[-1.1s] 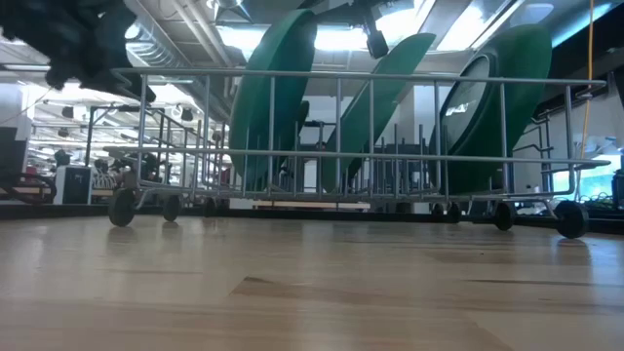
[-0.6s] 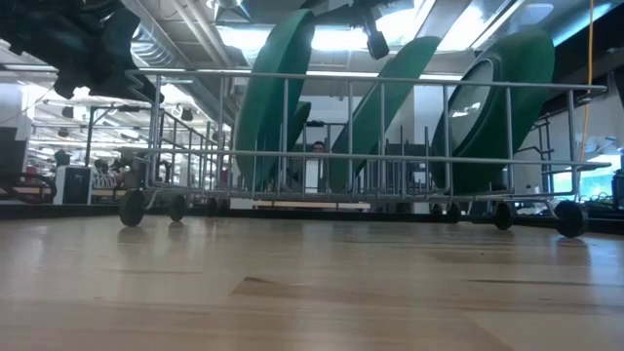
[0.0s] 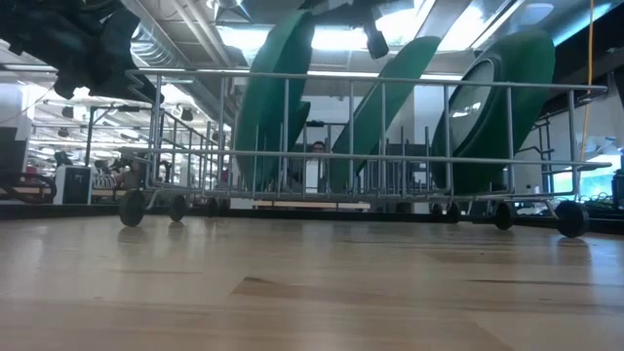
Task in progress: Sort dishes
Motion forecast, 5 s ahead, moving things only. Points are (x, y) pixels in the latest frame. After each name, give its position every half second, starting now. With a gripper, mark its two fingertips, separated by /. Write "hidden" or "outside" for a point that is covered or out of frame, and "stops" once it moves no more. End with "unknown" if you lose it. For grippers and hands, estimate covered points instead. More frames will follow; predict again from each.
green plate: (273, 100) (270, 101) (277, 108) (282, 110) stops
left gripper: (163, 98)/(159, 103) (163, 98)/(159, 103) (163, 98)/(159, 103) (163, 98)/(159, 103) (163, 98)/(159, 103) (163, 98)/(159, 103) (169, 80)/(162, 84) (191, 53)/(180, 57) (233, 20)/(222, 23) (241, 3)/(231, 6) (198, 11)/(191, 15)
right gripper: (293, 11)/(309, 21) (294, 10)/(305, 21) (311, 11)/(316, 22) outside outside outside outside outside outside (503, 9)/(509, 5) outside

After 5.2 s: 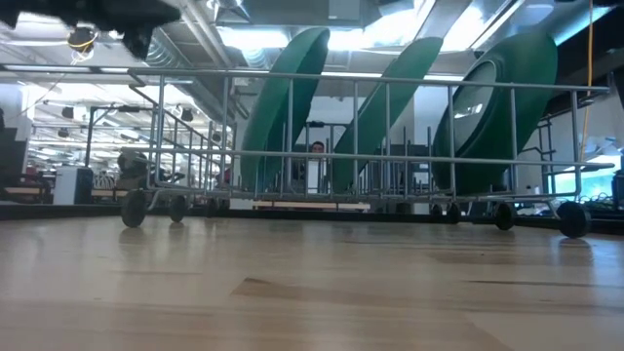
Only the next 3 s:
left gripper: (180, 14)/(175, 19) (168, 57)/(164, 61) (167, 64)/(163, 68) (162, 82)/(158, 87) stops
right gripper: outside outside (543, 11)/(550, 9) (539, 21)/(546, 21) (536, 28)/(543, 28) (535, 29)/(543, 29) (538, 23)/(545, 23)

